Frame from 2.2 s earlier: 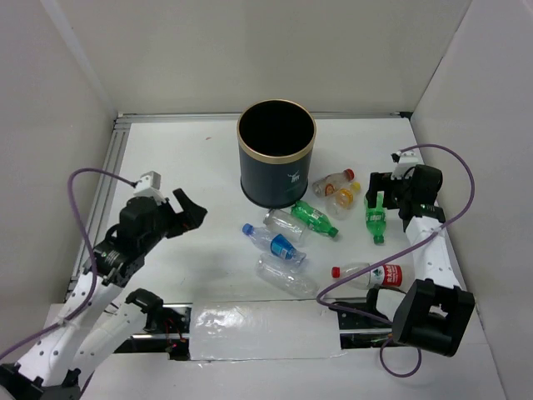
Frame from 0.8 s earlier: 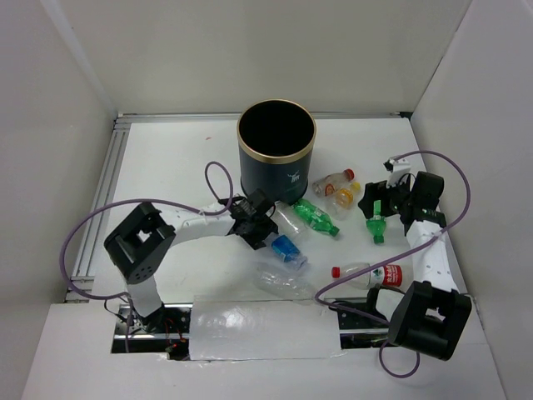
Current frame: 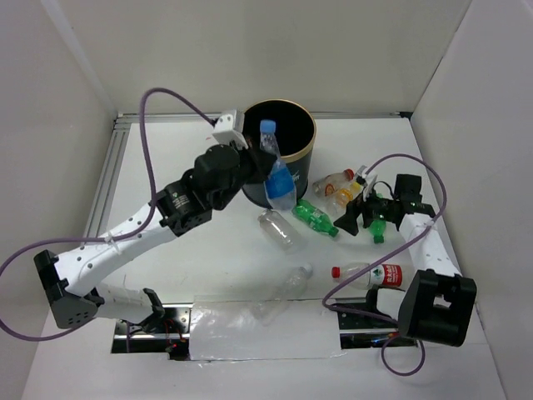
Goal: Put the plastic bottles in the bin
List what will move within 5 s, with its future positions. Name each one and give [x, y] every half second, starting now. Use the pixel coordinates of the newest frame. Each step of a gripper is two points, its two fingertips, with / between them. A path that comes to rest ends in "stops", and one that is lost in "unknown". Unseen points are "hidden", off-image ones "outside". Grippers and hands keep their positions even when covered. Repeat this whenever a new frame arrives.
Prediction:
blue-label water bottle: [276, 167] [280, 143] [287, 154] [279, 153] hidden [274, 150] [274, 150] [274, 150] hidden [274, 150] [274, 150]
green soda bottle: [314, 218] [314, 218] [313, 220] [323, 194] [296, 153] [265, 144] [266, 151] [266, 151] hidden [266, 151] [266, 151]
green soda bottle: [376, 217] [376, 217] [376, 217] [376, 217] [376, 217] [376, 217] [376, 217] [376, 217] [377, 186] [343, 126] [276, 116]
clear bottle with white cap: [283, 293] [284, 296] [284, 296] [284, 296] [284, 295] [291, 259] [279, 159] [261, 91] hidden [287, 142] [288, 142]
robot's left gripper: [273, 155]/[273, 155] [246, 104]/[274, 99] [239, 167]/[271, 180] [263, 257]/[283, 279] [269, 270]/[287, 292] [277, 271]/[286, 280] [260, 137]/[274, 140] [261, 105]/[289, 107] [271, 155]/[287, 159] [252, 225]/[278, 220] [267, 226]/[290, 219]
robot's right gripper: [334, 222]/[347, 206] [316, 220]/[327, 198] [307, 233]/[317, 214] [327, 219]/[333, 202] [294, 140]/[301, 118] [292, 139]/[307, 115] [361, 183]/[386, 176] [370, 208]/[395, 205] [370, 215]/[382, 214] [323, 111]/[334, 94] [265, 116]/[279, 94]

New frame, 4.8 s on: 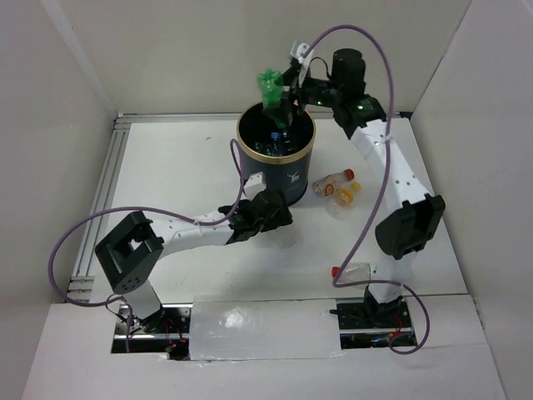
green soda bottle: [273, 98] [281, 147] [281, 148] hidden hidden [285, 149] [285, 149] hidden hidden hidden hidden
clear bottle with silver lid: [281, 227] [283, 228] [296, 175] hidden hidden [274, 151] [273, 151] [274, 151] [274, 151] [274, 151] hidden
orange-label bottle with yellow cap: [342, 199] [342, 199] [342, 199] [344, 200] [351, 194] [333, 148] [280, 99] [267, 122] stops
small bottle with red cap: [332, 182] [332, 182] [332, 182] [332, 182] [331, 178] [328, 172] stops
large red-label water bottle: [371, 275] [371, 275] [371, 275] [371, 275] [371, 275] [371, 275] [371, 275] [371, 275] [371, 273] [354, 236] [304, 136]
robot's left gripper: [265, 222]/[289, 215] [273, 226]/[294, 220] [284, 186]/[310, 194] [264, 104]/[293, 106] [260, 108]/[293, 113] [296, 211]/[316, 235] [311, 244]/[326, 267] [334, 241]/[344, 269] [339, 261]/[341, 286] [323, 257]/[326, 269] [272, 159]/[283, 167]
robot's right gripper: [263, 109]/[274, 82] [315, 111]/[336, 96] [346, 177]/[362, 180] [341, 195]/[355, 208] [333, 197]/[341, 206] [364, 137]/[373, 138] [268, 98]/[275, 84] [297, 118]/[312, 102] [361, 151]/[380, 143] [378, 165]/[397, 162] [381, 166]/[400, 162]

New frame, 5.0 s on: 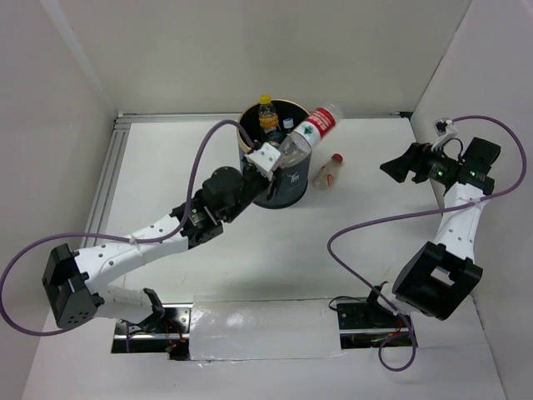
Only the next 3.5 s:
small bottle with red cap: [328, 172] [328, 172] [328, 172] [328, 172] [351, 142] [330, 97] [299, 107] [283, 112]
large red-label water bottle: [306, 138] [281, 121] [278, 136] [276, 135] [276, 134] [275, 135] [275, 138] [274, 139]
robot's left gripper: [276, 161]/[287, 170] [251, 138]/[272, 146] [225, 139]/[257, 149] [189, 199]/[220, 204] [197, 218]/[226, 222] [212, 218]/[239, 223] [211, 222]/[238, 227] [219, 221]/[246, 228]
robot's right gripper: [381, 165]/[400, 162] [375, 176]/[394, 173] [342, 176]/[359, 179] [321, 162]/[340, 173] [336, 157]/[346, 162] [299, 90]/[309, 80] [262, 105]/[277, 86] [285, 111]/[307, 87]

